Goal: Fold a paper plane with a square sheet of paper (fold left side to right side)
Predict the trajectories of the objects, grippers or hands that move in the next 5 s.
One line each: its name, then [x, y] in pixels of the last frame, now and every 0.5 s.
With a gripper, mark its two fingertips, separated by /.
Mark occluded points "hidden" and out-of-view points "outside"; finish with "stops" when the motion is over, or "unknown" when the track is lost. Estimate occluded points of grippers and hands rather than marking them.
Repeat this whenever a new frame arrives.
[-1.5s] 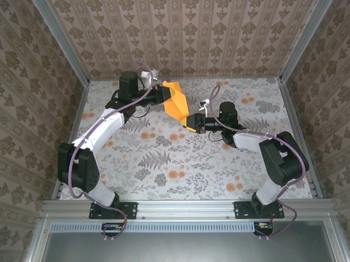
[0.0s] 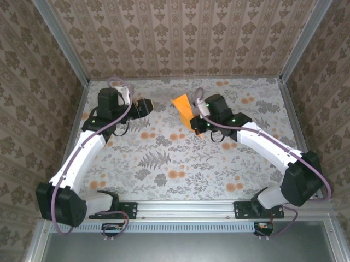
orange paper sheet: [186, 114] [188, 125] [190, 136] [190, 139] [190, 141] [190, 142] [190, 144] [191, 146] [191, 146] [192, 149] [191, 146]
robot's left gripper: [142, 107]/[152, 104] [128, 113]/[140, 109] [130, 115]/[141, 111] [141, 123]/[151, 118] [170, 136]/[179, 131] [182, 132]/[183, 131] [181, 134]/[181, 134] [182, 136]/[182, 136] [182, 136]/[183, 136] [171, 126]/[179, 127] [184, 144]/[194, 151]
robot's right gripper: [192, 123]/[192, 123] [199, 131]/[199, 131] [195, 145]/[197, 140] [188, 155]/[200, 142] [200, 132]/[217, 132] [201, 130]/[213, 132] [195, 132]/[203, 132] [192, 134]/[197, 134] [195, 133]/[195, 133] [198, 137]/[198, 137] [198, 132]/[198, 132]

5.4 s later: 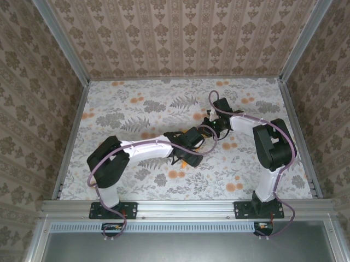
orange paper sheet: [190, 144] [190, 144] [190, 144] [190, 141] [193, 137] [195, 135] [194, 135] stops
robot's left gripper: [186, 152]/[196, 160] [188, 153]/[194, 158] [190, 155]/[191, 156] [189, 152]/[189, 152] [191, 146]/[191, 146] [194, 144]/[194, 144] [193, 143]/[194, 143] [192, 144]/[192, 144] [192, 143]/[192, 143] [189, 142]/[193, 141] [183, 135]/[187, 133]
robot's right gripper: [198, 133]/[198, 133] [198, 134]/[198, 134] [198, 133]/[198, 133] [202, 119]/[212, 123] [210, 129]/[221, 133] [201, 132]/[210, 135] [197, 133]/[204, 136] [194, 132]/[201, 135] [192, 131]/[198, 134] stops

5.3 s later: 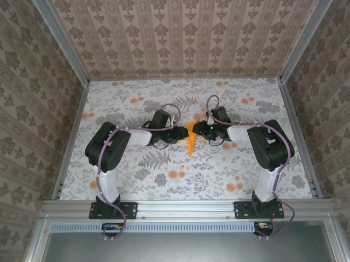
robot's right gripper: [193, 131]/[198, 134] [193, 131]/[198, 134] [193, 130]/[199, 133] [192, 120]/[200, 125] [190, 123]/[198, 128] [190, 124]/[198, 129] [189, 124]/[198, 129] [189, 125]/[198, 129] [189, 123]/[199, 128] [197, 124]/[197, 124] [194, 129]/[194, 129]

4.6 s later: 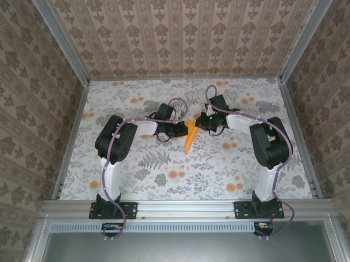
robot's left gripper: [188, 134]/[188, 134] [187, 133]/[187, 133] [186, 133]/[188, 133] [185, 130]/[188, 129] [191, 143]/[193, 142] [190, 145]/[193, 144] [190, 147]/[192, 146] stops
robot's right gripper: [196, 126]/[196, 126] [194, 130]/[194, 130] [194, 131]/[194, 131] [194, 131]/[194, 131] [194, 131]/[194, 131] [194, 131]/[194, 131] [194, 130]/[194, 130] [195, 130]/[195, 130] [191, 134]/[191, 134] stops

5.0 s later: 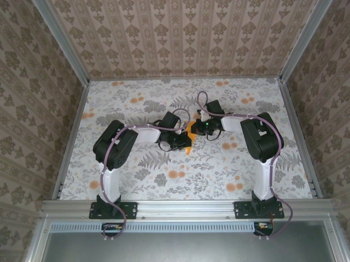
robot's right gripper: [192, 132]/[192, 132] [192, 128]/[192, 128] [195, 123]/[195, 123] [202, 114]/[202, 114] [201, 118]/[201, 118] [192, 132]/[192, 132] stops

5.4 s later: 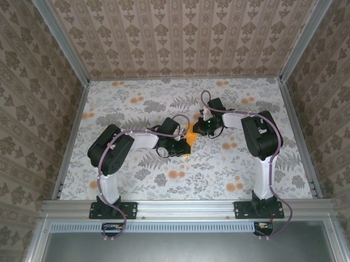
robot's left gripper: [189, 154]/[190, 154] [189, 155]/[190, 155] [188, 159]/[189, 159] [191, 146]/[192, 146] [191, 151]/[192, 151] [188, 157]/[189, 156] [185, 154]/[187, 153] [164, 133]/[169, 131] [159, 132]/[165, 129] stops
robot's right gripper: [193, 133]/[193, 133] [193, 133]/[193, 133] [192, 133]/[192, 133] [192, 133]/[192, 133] [192, 133]/[192, 133] [192, 133]/[192, 133] [192, 129]/[193, 130] [193, 124]/[204, 126] [190, 136]/[197, 136] [190, 129]/[190, 129] [201, 139]/[207, 140]

